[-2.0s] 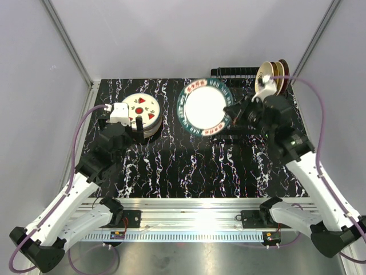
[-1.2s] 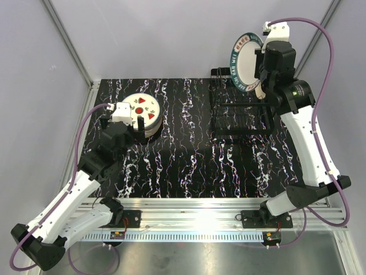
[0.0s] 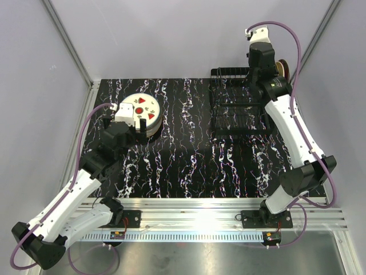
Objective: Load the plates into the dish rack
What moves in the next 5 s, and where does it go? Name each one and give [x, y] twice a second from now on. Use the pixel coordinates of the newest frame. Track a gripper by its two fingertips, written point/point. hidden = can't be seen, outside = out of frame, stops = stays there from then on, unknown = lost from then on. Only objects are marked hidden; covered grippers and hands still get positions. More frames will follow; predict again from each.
left gripper: [106, 119]/[143, 119] [107, 119]/[143, 120] [107, 119]/[144, 120] [108, 119]/[144, 120] [108, 119]/[144, 120] [108, 119]/[144, 120] [108, 119]/[145, 120] [107, 119]/[144, 119] [104, 120]/[141, 118] [89, 123]/[128, 117] [82, 124]/[122, 117]
right gripper: [252, 64]/[259, 64] [252, 67]/[259, 67] [253, 68]/[260, 68] [253, 69]/[260, 69] [253, 69]/[261, 69] [255, 66]/[265, 67] [255, 65]/[267, 67] [249, 77]/[257, 84] [230, 93]/[235, 106] [188, 100]/[190, 112] [161, 104]/[160, 114]

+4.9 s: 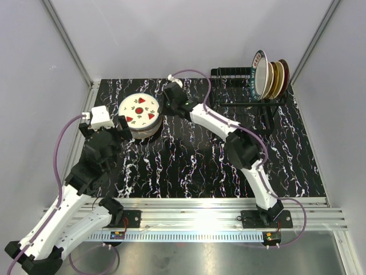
watermelon pattern plate: [140, 111] [139, 111] [139, 112] [141, 113] [143, 114] [153, 120] [163, 126] [175, 134] [180, 137] [181, 138] [183, 140]
left gripper: [82, 124]/[122, 117] [82, 125]/[122, 117] [82, 125]/[122, 117] [84, 124]/[123, 117] [86, 123]/[125, 116] [88, 122]/[127, 116] [91, 121]/[129, 116] [94, 121]/[132, 116] [102, 121]/[138, 116] [110, 118]/[146, 116] [119, 110]/[154, 110]
right gripper: [161, 104]/[160, 114] [160, 107]/[158, 115] [160, 109]/[157, 116] [161, 107]/[159, 114] [162, 105]/[162, 111] [168, 106]/[167, 112] [174, 109]/[173, 114] [181, 123]/[179, 128] [190, 136]/[189, 142] [197, 143]/[197, 151] [201, 146]/[200, 153]

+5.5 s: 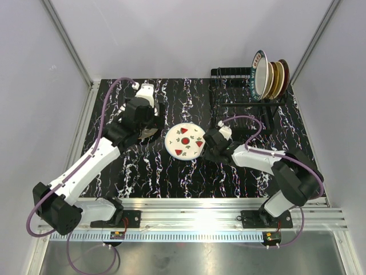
watermelon pattern plate: [185, 142] [186, 142] [190, 146] [203, 157] [206, 159] [207, 159] [207, 158] [207, 159] [208, 160] [210, 161] [207, 130]
left gripper: [127, 102]/[162, 104] [123, 103]/[158, 107] [128, 105]/[161, 108] [172, 128]/[182, 131] [184, 153]/[187, 157] [185, 153]/[187, 158] [184, 152]/[186, 157] [185, 153]/[187, 157] [186, 153]/[189, 158] [177, 128]/[190, 129] [138, 109]/[170, 115]
right gripper: [205, 148]/[202, 155] [202, 147]/[199, 152] [210, 150]/[207, 155] [223, 160]/[221, 165] [227, 163]/[224, 168] [228, 162]/[225, 167] [223, 162]/[225, 167] [221, 161]/[225, 167] [220, 160]/[225, 167] [221, 159]/[226, 166] [218, 125]/[225, 133]

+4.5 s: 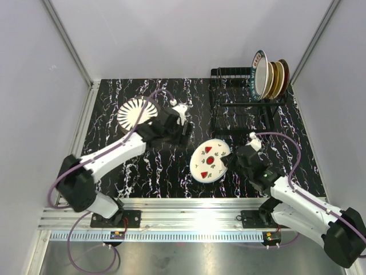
watermelon pattern plate: [210, 161] [207, 127] [215, 76] [235, 62] [242, 62] hidden hidden hidden hidden hidden hidden
left gripper: [176, 124]/[190, 124] [135, 107]/[168, 115] [128, 108]/[163, 113] [126, 108]/[162, 113] [124, 108]/[161, 113] [126, 108]/[162, 113] [127, 108]/[163, 113] [128, 108]/[164, 113] stops
right gripper: [221, 159]/[226, 166] [218, 122]/[225, 130] [227, 71]/[233, 80] [242, 56]/[247, 65] [242, 55]/[248, 60] [241, 57]/[248, 62] [241, 60]/[249, 63] [241, 62]/[250, 64] [244, 61]/[252, 63] [246, 60]/[254, 62] [248, 59]/[256, 61]

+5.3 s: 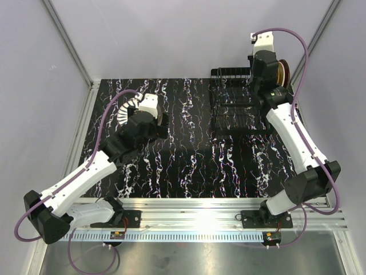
left gripper: [131, 108]/[166, 114] [132, 109]/[167, 115] [133, 109]/[167, 116] [134, 109]/[168, 116] [135, 108]/[169, 116] [136, 108]/[169, 117] [137, 108]/[170, 117] [138, 108]/[171, 117] [132, 106]/[166, 114] [124, 104]/[160, 109] [128, 100]/[143, 116]
right gripper: [249, 58]/[257, 61] [250, 58]/[258, 60] [251, 58]/[258, 60] [251, 58]/[259, 60] [251, 58]/[259, 60] [250, 58]/[259, 60] [249, 57]/[262, 60] [249, 57]/[264, 60] [231, 78]/[244, 83] [205, 106]/[217, 115] [199, 137]/[210, 146]

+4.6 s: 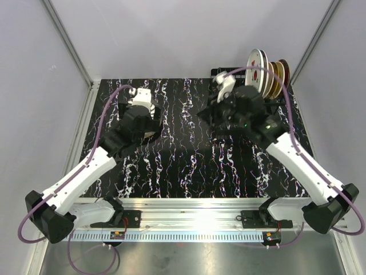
white plate with dark radial stripes: [137, 115] [137, 115] [137, 115] [138, 116] [140, 118] [143, 120] [151, 123] [156, 124] [163, 129] [182, 141] [190, 155]
left gripper: [121, 104]/[158, 108] [131, 99]/[137, 120] [121, 107]/[131, 124] [121, 111]/[129, 126] [120, 114]/[126, 126] [120, 117]/[124, 125] [127, 121]/[131, 126] [134, 121]/[138, 125] [141, 122]/[145, 127] [160, 131]/[163, 136] [169, 144]/[171, 148]
right gripper: [198, 114]/[209, 124] [199, 146]/[210, 154] [206, 155]/[217, 163] [205, 155]/[216, 163] [205, 155]/[216, 163] [204, 155]/[215, 163] [198, 154]/[210, 163] [199, 155]/[210, 164] [201, 158]/[211, 167] [208, 155]/[216, 166] [212, 163]/[221, 172]

